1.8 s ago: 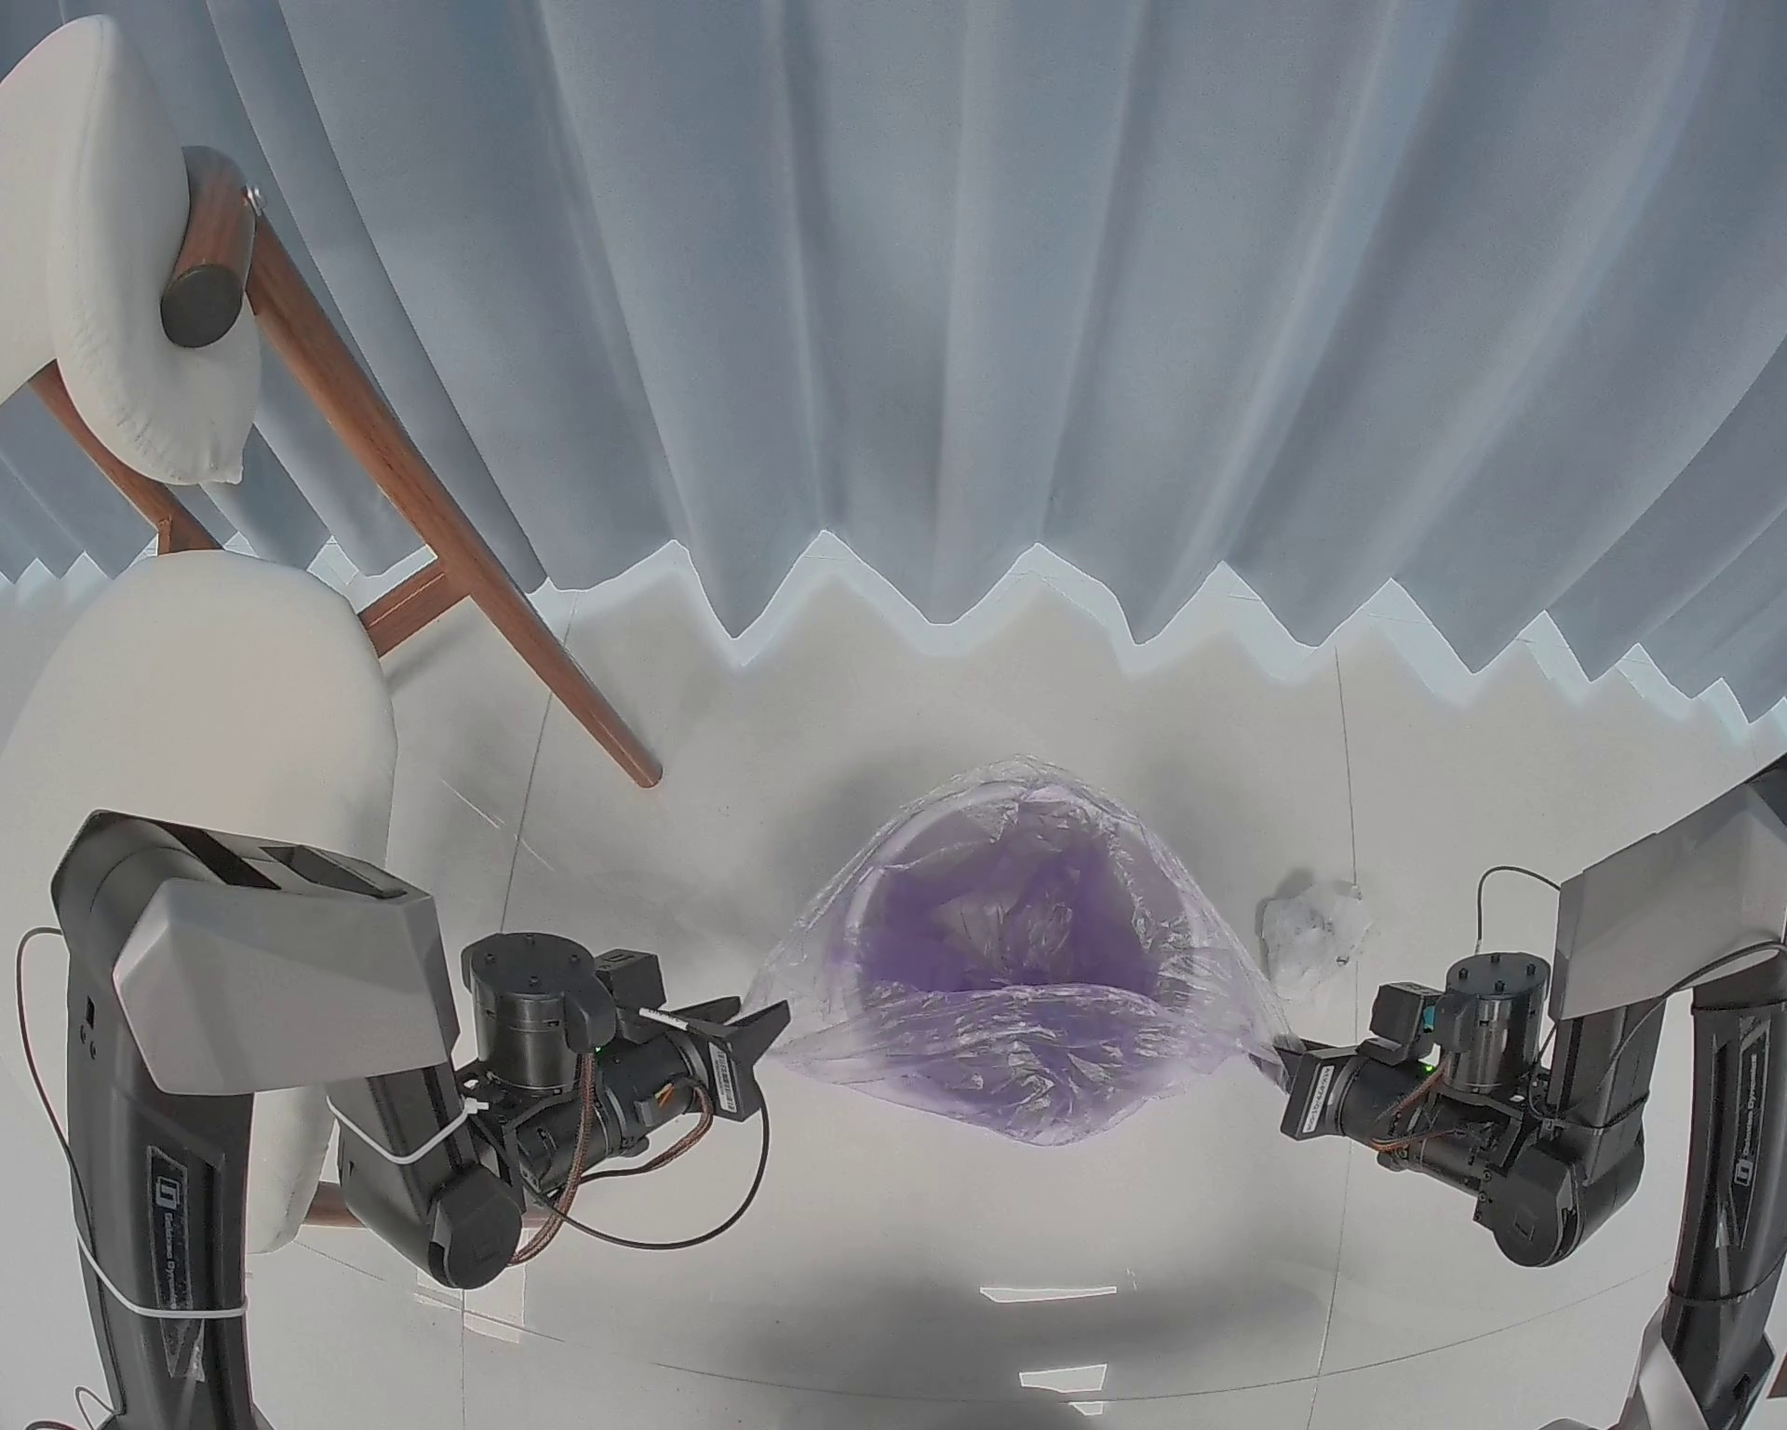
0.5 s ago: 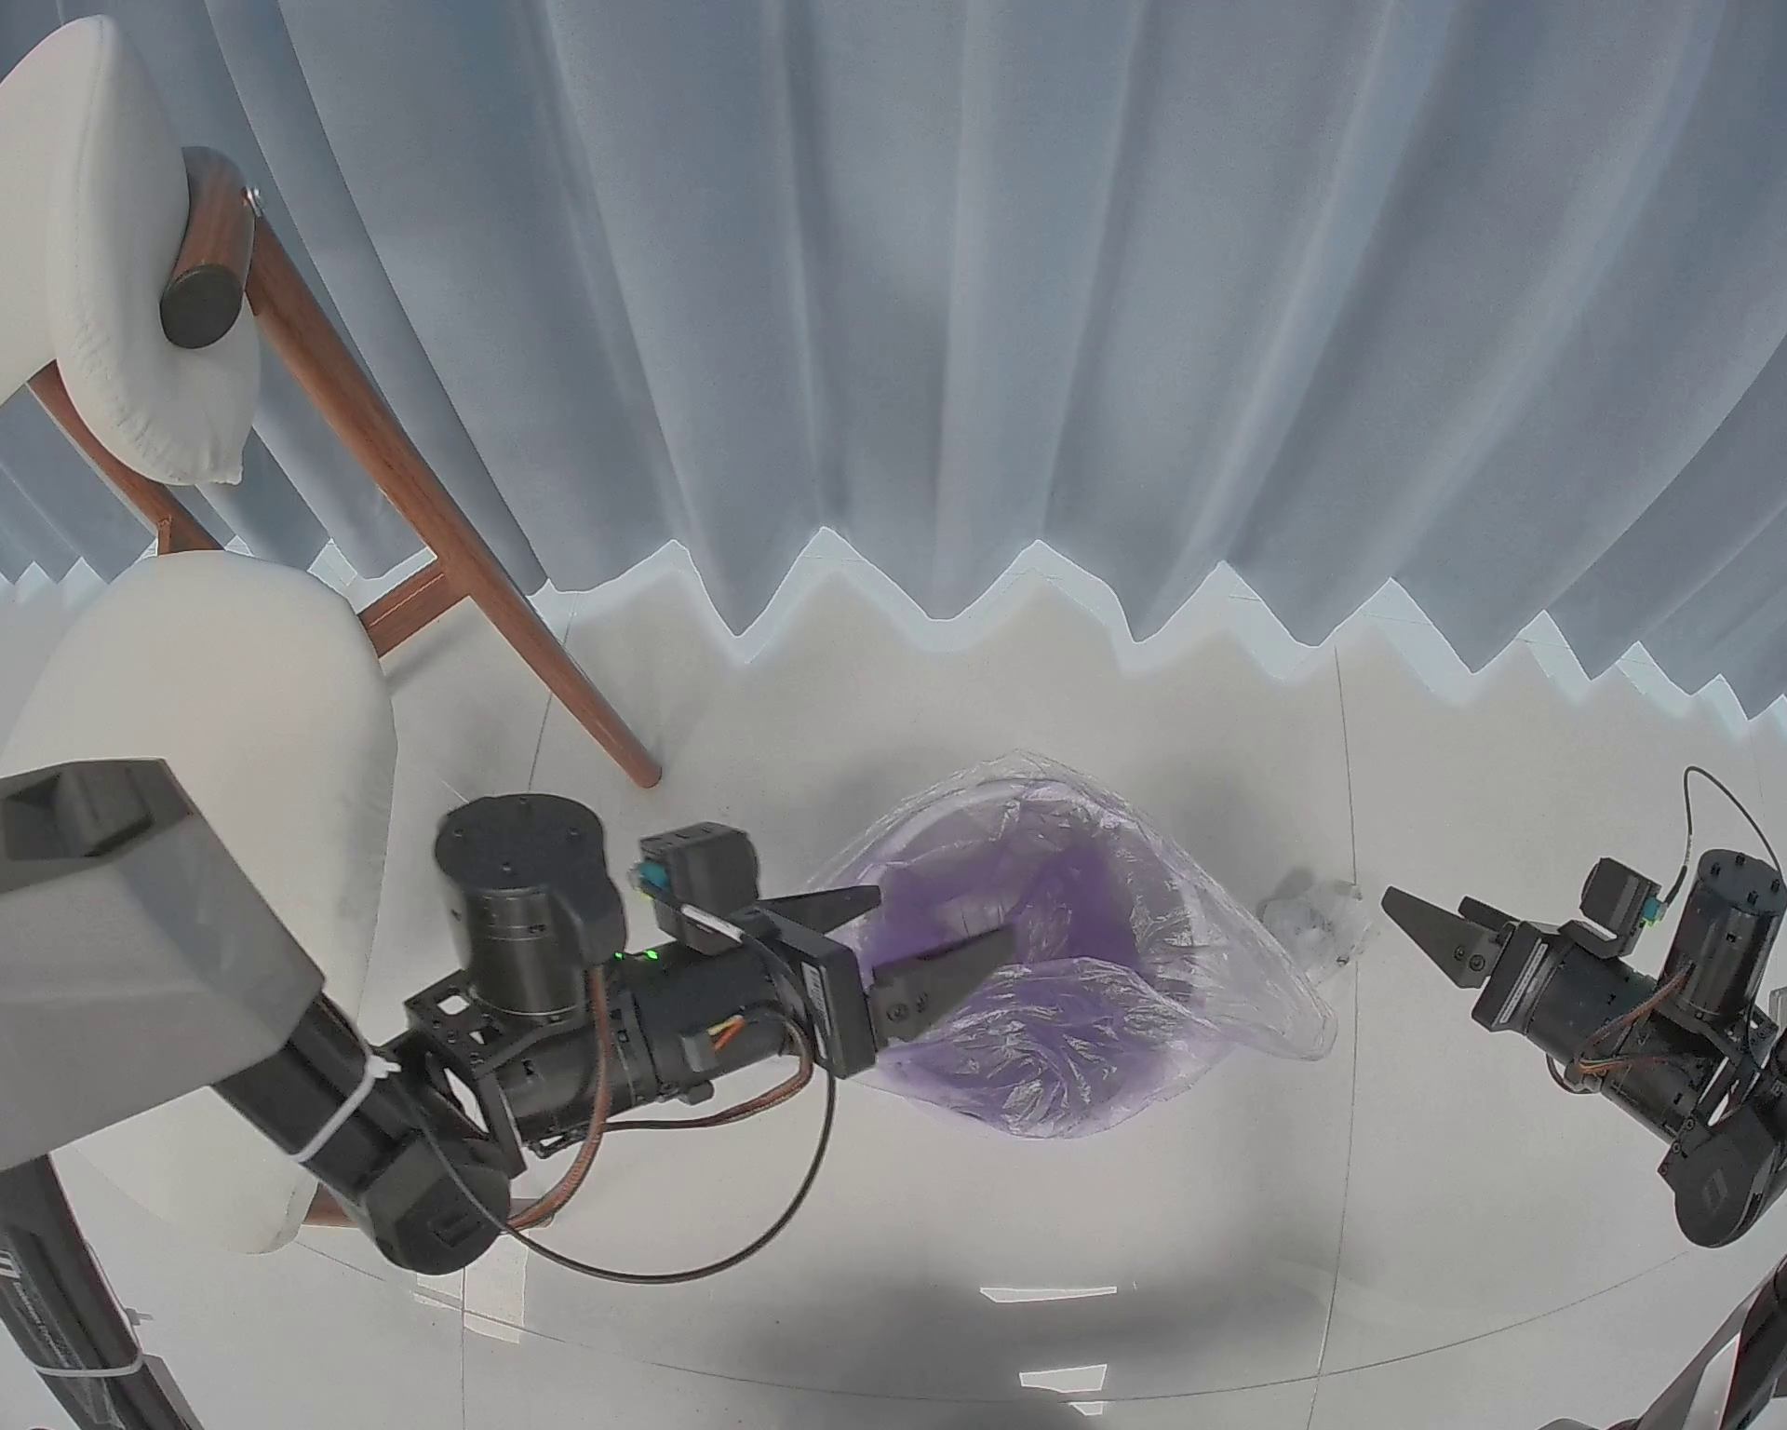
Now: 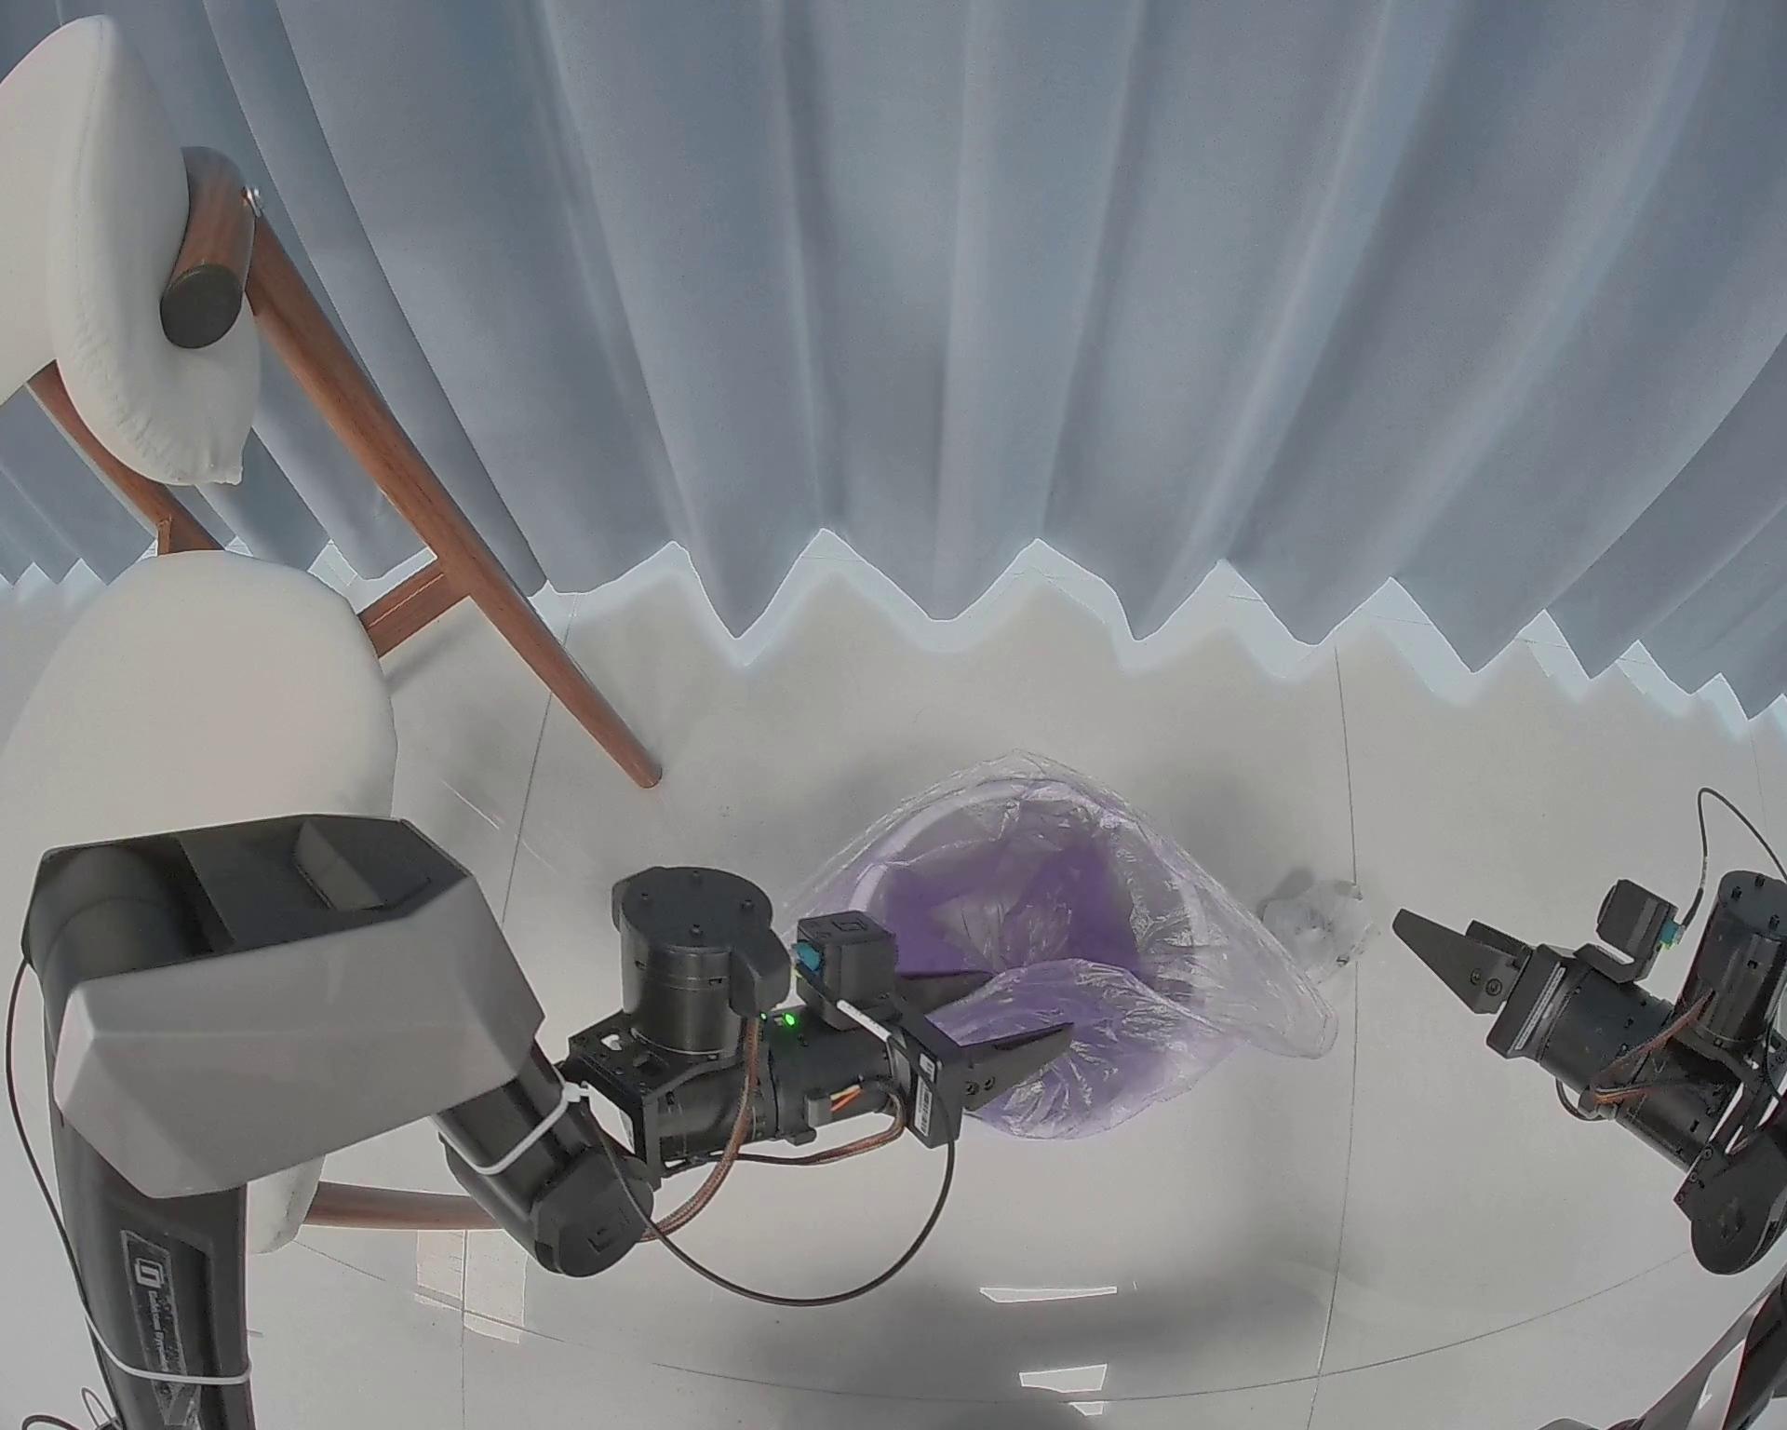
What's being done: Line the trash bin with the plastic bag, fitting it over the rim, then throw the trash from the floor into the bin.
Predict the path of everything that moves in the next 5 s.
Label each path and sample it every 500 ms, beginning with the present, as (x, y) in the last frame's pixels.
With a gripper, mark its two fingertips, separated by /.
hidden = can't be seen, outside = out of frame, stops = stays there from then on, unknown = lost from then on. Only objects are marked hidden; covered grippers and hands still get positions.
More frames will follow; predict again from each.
purple plastic bag: (1025, 958) (1028, 972) (1028, 1011) (1032, 1006) (1035, 1003) (1037, 1000) (1039, 997) (1041, 997) (1041, 999) (1028, 998) (1022, 995)
robot's left gripper: (987, 976)/(1063, 1029) (1035, 1204)/(1040, 1209) (1013, 1303)/(1017, 1308) (1016, 1312)/(1020, 1317) (1059, 1295)/(1064, 1300) (1071, 1280)/(1075, 1284) (1032, 1224)/(1108, 1283) (1000, 1195)/(1129, 1272) (735, 1034)/(879, 1053) (759, 975)/(801, 976) (743, 963)/(750, 963)
robot's right gripper: (1403, 928)/(1472, 941) (1392, 939)/(1462, 949) (1325, 1040)/(1412, 1031) (1259, 1057)/(1352, 1039) (1240, 987)/(1334, 969) (1270, 916)/(1361, 914) (1257, 894)/(1345, 904) (1284, 912)/(1356, 933) (1361, 950)/(1431, 966) (1385, 951)/(1457, 968) (1392, 967)/(1463, 984)

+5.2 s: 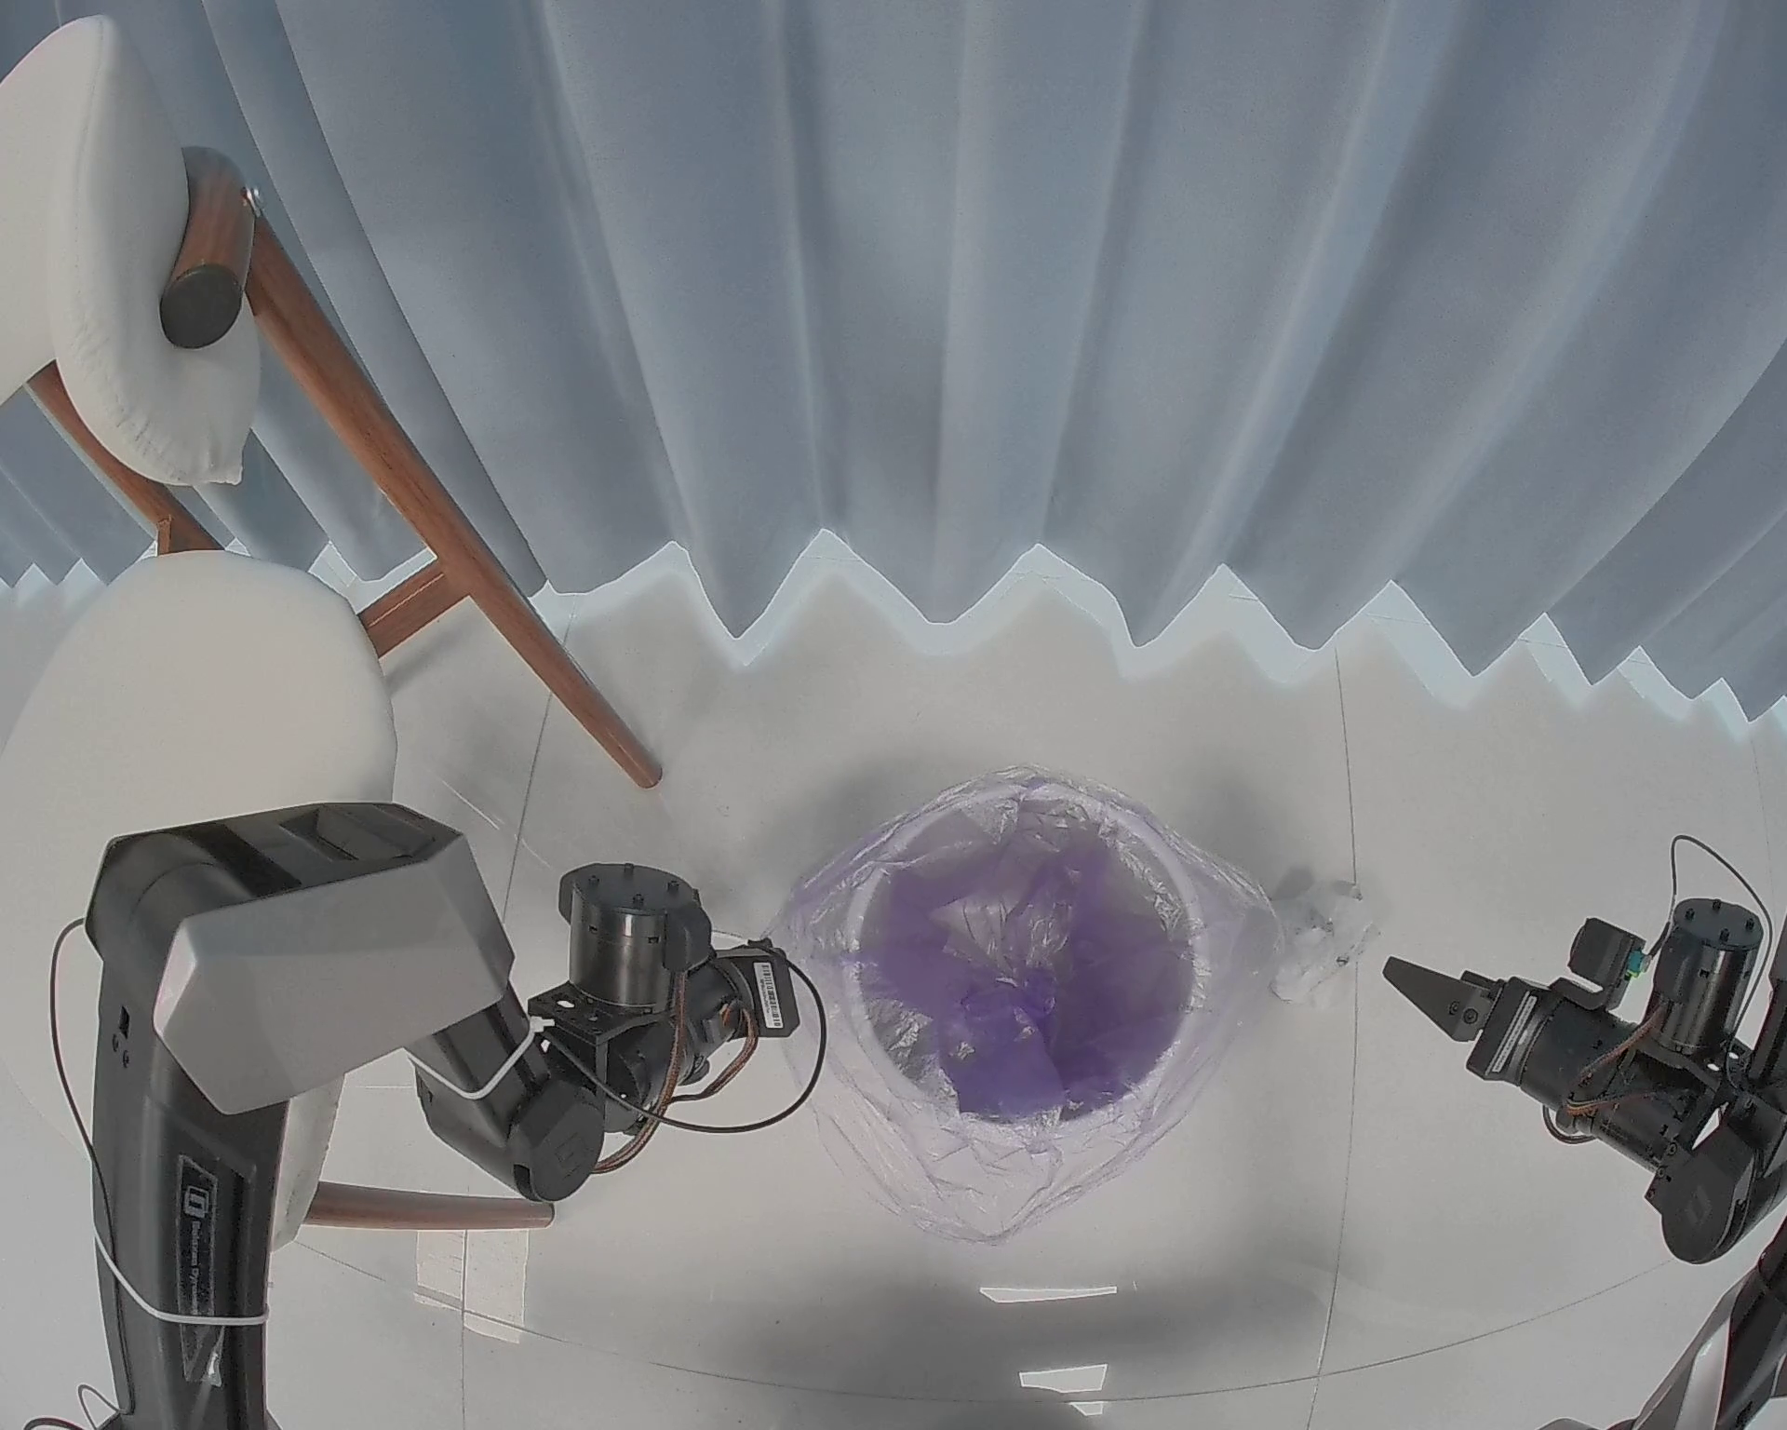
purple plastic bag: (1022, 994) (1019, 997) (1016, 997) (1016, 997) (1016, 997) (1016, 1061) (1016, 1112) stops
crumpled white paper: (1315, 936) (1315, 936) (1315, 936) (1315, 936) (1315, 936) (1321, 983) (1323, 1017) stops
robot's left gripper: (759, 947)/(765, 947) (678, 959)/(796, 955) (565, 819)/(708, 804) (476, 711)/(593, 655) (425, 868)/(491, 837) (394, 832)/(461, 825) (433, 985)/(503, 1066) (447, 1083)/(529, 1216) (442, 1087)/(524, 1219) stops
robot's right gripper: (1393, 975)/(1465, 991) (1398, 976)/(1470, 992) (1408, 934)/(1480, 952) (1314, 777)/(1393, 790) (1153, 747)/(1228, 701) (1108, 800)/(1181, 749) (1049, 895)/(1121, 826) (1034, 929)/(1101, 862) (1083, 844)/(1087, 842) (1069, 849)/(1074, 847) (1054, 850)/(1079, 840)

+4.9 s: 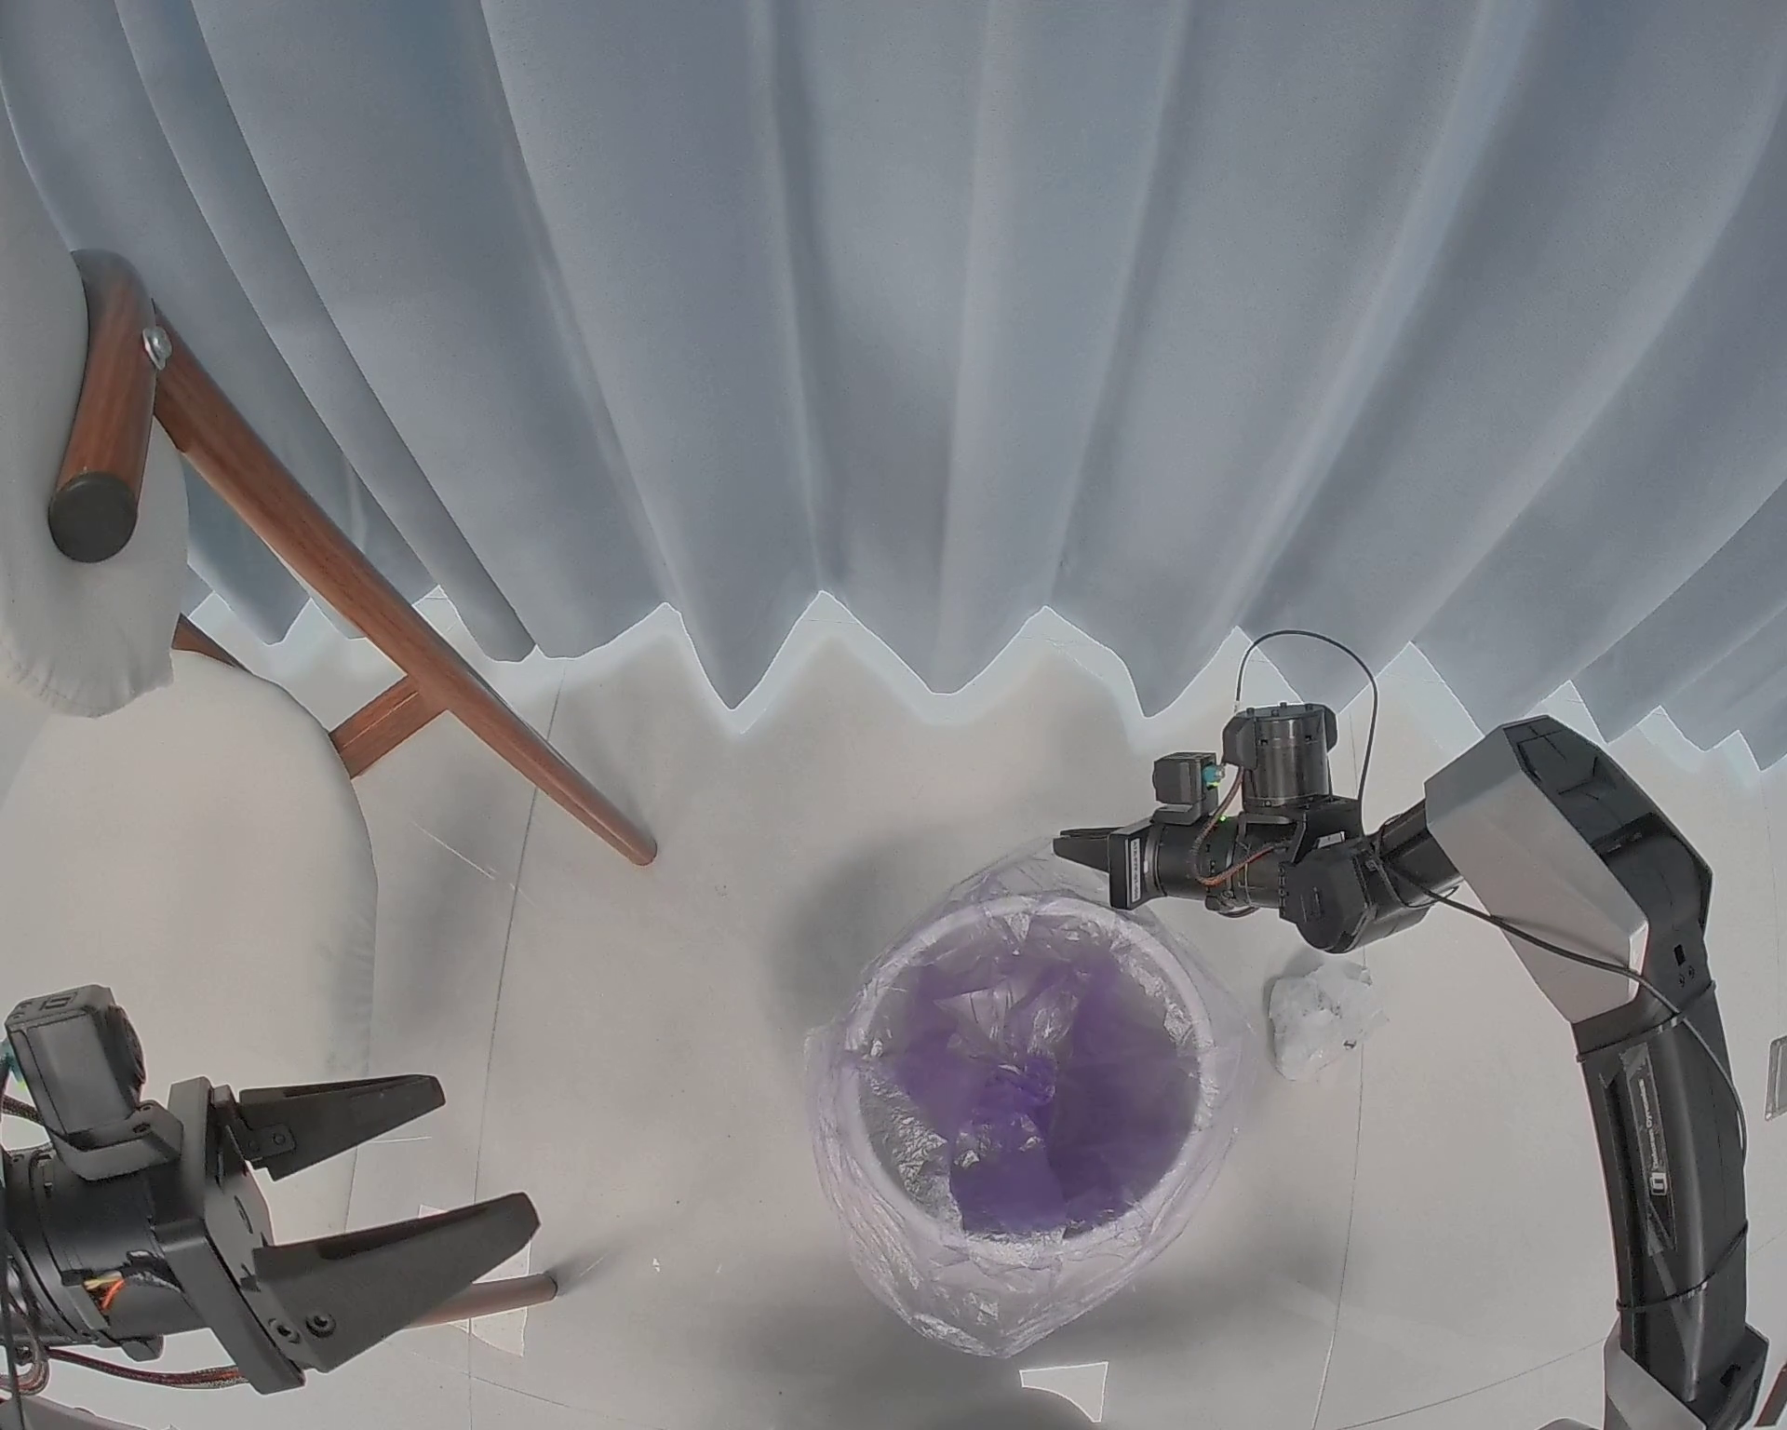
purple plastic bag: (1025, 1103) (1025, 1103) (1025, 1103) (1025, 1103) (1025, 1103) (1029, 1097) (1034, 1090) (1037, 1084) (1034, 1086) (986, 1091) (902, 1098)
crumpled white paper: (1323, 1017) (1323, 1017) (1323, 1017) (1323, 1017) (1323, 1017) (1323, 1017) (1323, 1017) (1323, 1017) (1323, 1017) (1292, 1026) (1231, 1042)
robot's left gripper: (433, 1089)/(517, 1215) (434, 1096)/(529, 1221) (532, 1048)/(671, 1087) (673, 1049)/(805, 1040) (714, 1065)/(835, 1054) (784, 1026)/(792, 1025) (806, 1031)/(812, 1031) (750, 996)/(864, 964) (650, 949)/(778, 899) (446, 1047)/(521, 1011) (381, 1026)/(432, 966)
robot's right gripper: (1060, 849)/(1068, 845) (1069, 748)/(1143, 760) (1382, 623)/(1461, 685) (1643, 614)/(1709, 705) (1737, 629)/outside (1746, 624)/outside (1744, 632)/outside (1727, 683)/outside (1684, 778)/(1761, 827) (1548, 870)/(1641, 897) (1420, 887)/(1517, 907)

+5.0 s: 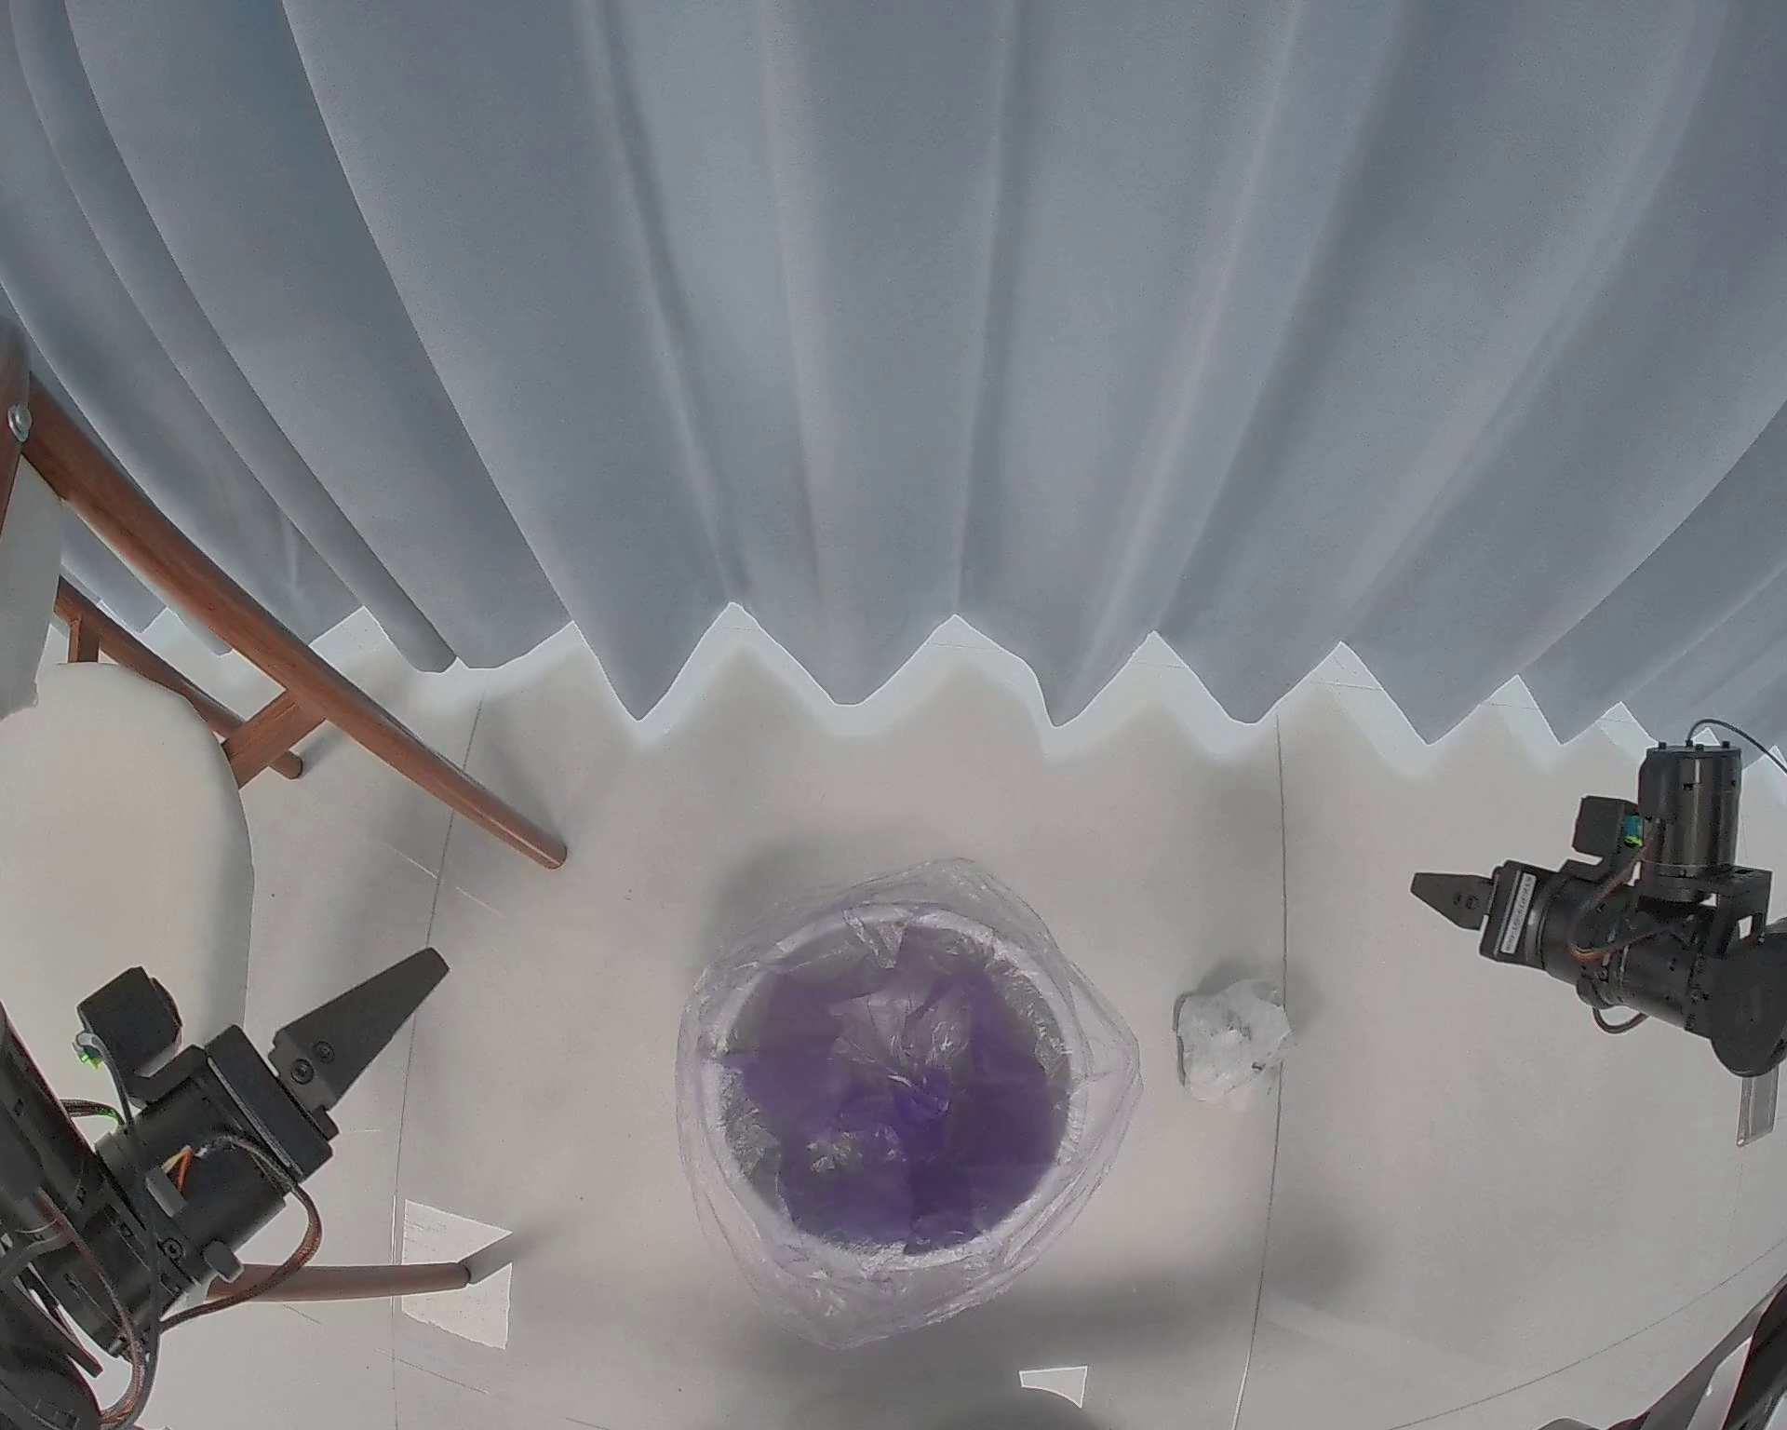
purple plastic bag: (902, 1098) (902, 1023) (897, 939) (896, 913) (898, 906) (899, 902) (899, 897) stops
crumpled white paper: (1231, 1042) (1229, 986) (1226, 914) (1226, 895) (1229, 891) (1254, 874) (1374, 740) (1386, 1015) (1376, 1207) (1235, 1025) (1062, 828)
robot's left gripper: (381, 1026)/(432, 966) (361, 1007)/(400, 937) (351, 1020)/(400, 951) (343, 1023)/(396, 953) (342, 1029)/(395, 958) (322, 1037)/(379, 962) (300, 1031)/(353, 954) (283, 1051)/(346, 994) (287, 954)/(396, 961) (298, 832)/(429, 847) (310, 839)/(446, 869)
robot's right gripper: (1420, 887)/(1517, 907) (1349, 894)/(1446, 915) (1298, 850)/(1395, 871) (1239, 850)/(1334, 857) (1221, 862)/(1287, 865) (1272, 859)/(1280, 860) (1382, 727)/(1391, 729) (1489, 832)/(1499, 832) (1401, 1215)/(1409, 1204) (1268, 993)/(1277, 982) (1086, 789)/(1097, 782)

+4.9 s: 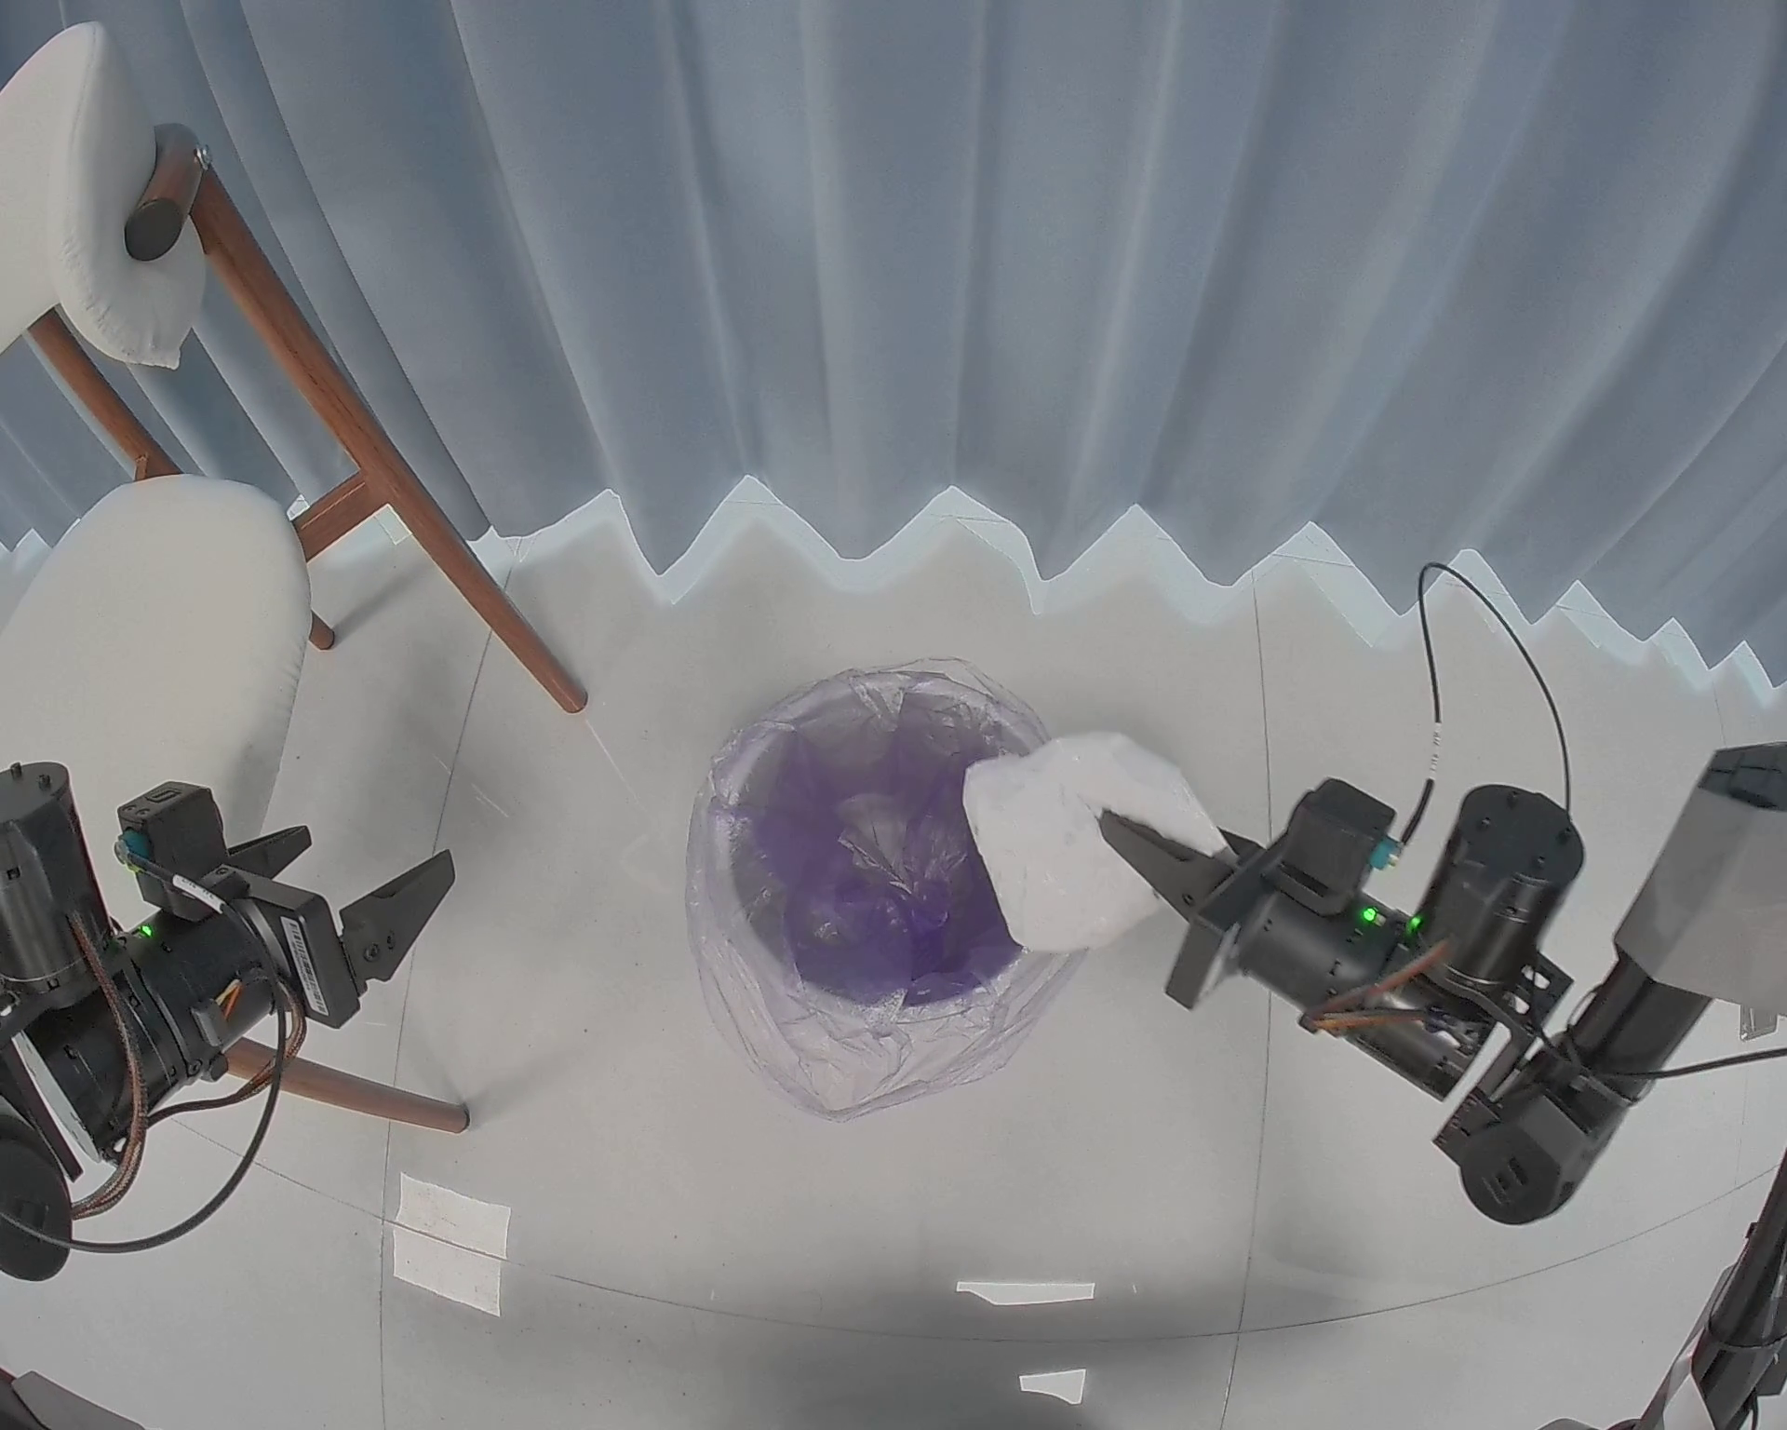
purple plastic bag: (902, 885) (902, 885) (902, 885) (899, 888) (913, 885) (1029, 883) (1124, 888) stops
crumpled white paper: (1083, 838) (974, 788) (907, 830) (921, 910) (938, 908) (1039, 903) (1121, 907) stops
robot's left gripper: (309, 835)/(445, 864) (288, 865)/(421, 892) (261, 876)/(392, 901) (239, 890)/(368, 914) (229, 816)/(364, 841) (233, 803)/(369, 828) (210, 800)/(343, 827) (88, 900)/(214, 934) (84, 1151)/(214, 1219) (55, 1187)/(173, 1235) (89, 1203)/(218, 1275)
robot's right gripper: (1112, 826)/(1123, 818) (1003, 778)/(1014, 774) (922, 820)/(967, 804) (908, 743)/(1042, 718) (1223, 680)/(1340, 677) (1364, 646)/(1465, 656) (1462, 695)/(1549, 700) (1636, 910)/(1716, 878) (1636, 1189)/(1733, 1113) (1706, 1169)/outside (1683, 1197)/(1778, 1135)

